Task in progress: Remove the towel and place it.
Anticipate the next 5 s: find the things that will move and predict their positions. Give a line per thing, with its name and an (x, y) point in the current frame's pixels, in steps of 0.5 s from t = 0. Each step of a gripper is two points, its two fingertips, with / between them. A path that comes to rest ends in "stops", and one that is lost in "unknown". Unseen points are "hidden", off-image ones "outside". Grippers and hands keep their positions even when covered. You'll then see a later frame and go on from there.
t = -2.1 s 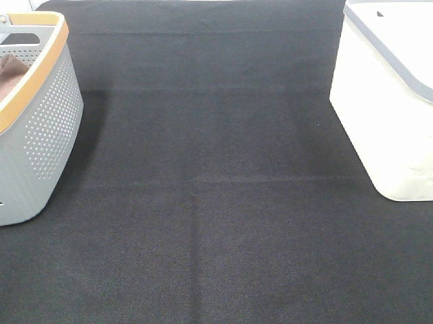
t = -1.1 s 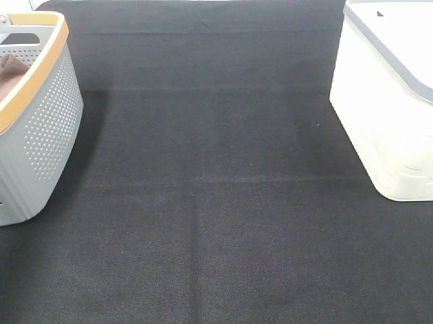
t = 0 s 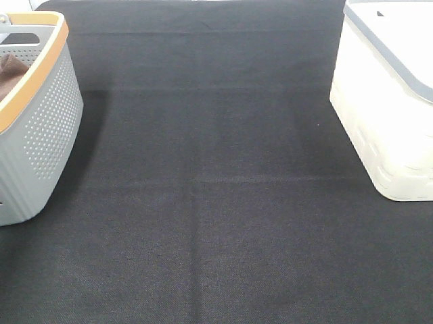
brown towel: (9, 76) (9, 76) (9, 76) (9, 76) (9, 76) (10, 75) (10, 72) (10, 70) (12, 62) (15, 49) (21, 35)

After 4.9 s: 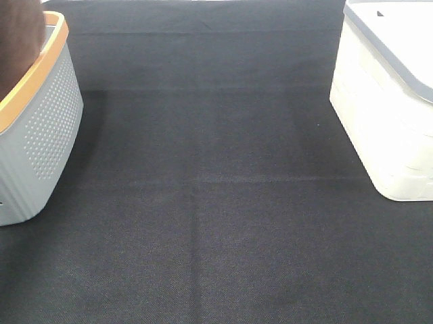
brown towel: (18, 37) (51, 26) (210, 44) (220, 54) (232, 63) (228, 65) (240, 55) (244, 50) (187, 52) (146, 67) (148, 82)
right gripper: outside outside (430, 59)/(395, 39) (298, 106)/(254, 80) (203, 125)/(166, 97) (178, 104)/(163, 79) (176, 75)/(165, 55) (180, 59)/(170, 43) (201, 53)/(201, 34) (213, 47)/(219, 28) (204, 44)/(199, 27)

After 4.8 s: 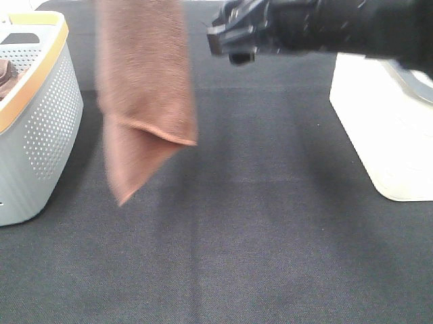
brown towel: (143, 84) (154, 79) (164, 74) (197, 80) (166, 78) (197, 77) (203, 65) (206, 42) (206, 42) (191, 39) (173, 36)
right gripper: (212, 42)/(217, 26) (192, 47)/(171, 30) (172, 52)/(126, 35) (121, 72)/(91, 61) (97, 89)/(78, 80) (68, 98)/(66, 72) (113, 81)/(120, 54) (159, 79)/(170, 51) (174, 75)/(186, 47) stops

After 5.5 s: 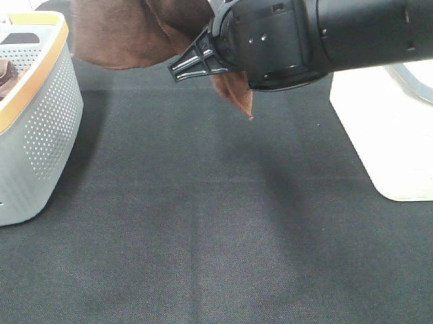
brown towel: (156, 32) (139, 31) (144, 46) (154, 88) (170, 123) (175, 133) (153, 119) (124, 93) (147, 85) (167, 84) (186, 87)
right gripper: (172, 73)/(185, 49) (157, 47)/(170, 26) (165, 68)/(176, 48) (180, 159)/(187, 138) (199, 200)/(204, 168) (207, 201)/(210, 169) (204, 196)/(207, 165) (173, 208)/(175, 176) (129, 194)/(124, 160) (103, 188)/(96, 153) (107, 183)/(108, 151)

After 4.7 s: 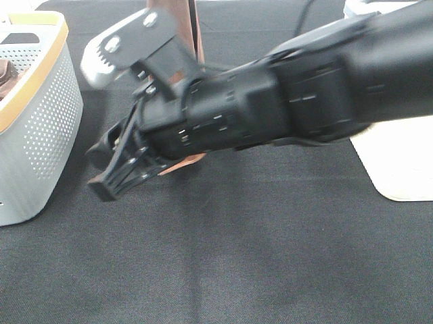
brown towel: (173, 84) (191, 88) (188, 84) (187, 83) (193, 85) (182, 91) (180, 83) (178, 81) (172, 80) (188, 77) (207, 74)
right gripper: (97, 190)/(91, 155) (112, 178)/(116, 148) (124, 159)/(134, 130) (146, 161)/(152, 134) (161, 153)/(166, 130) (167, 151)/(176, 138) (164, 152)/(173, 138) (163, 154)/(169, 147) (164, 154)/(168, 148) (191, 112)/(192, 106) (221, 63)/(220, 57)

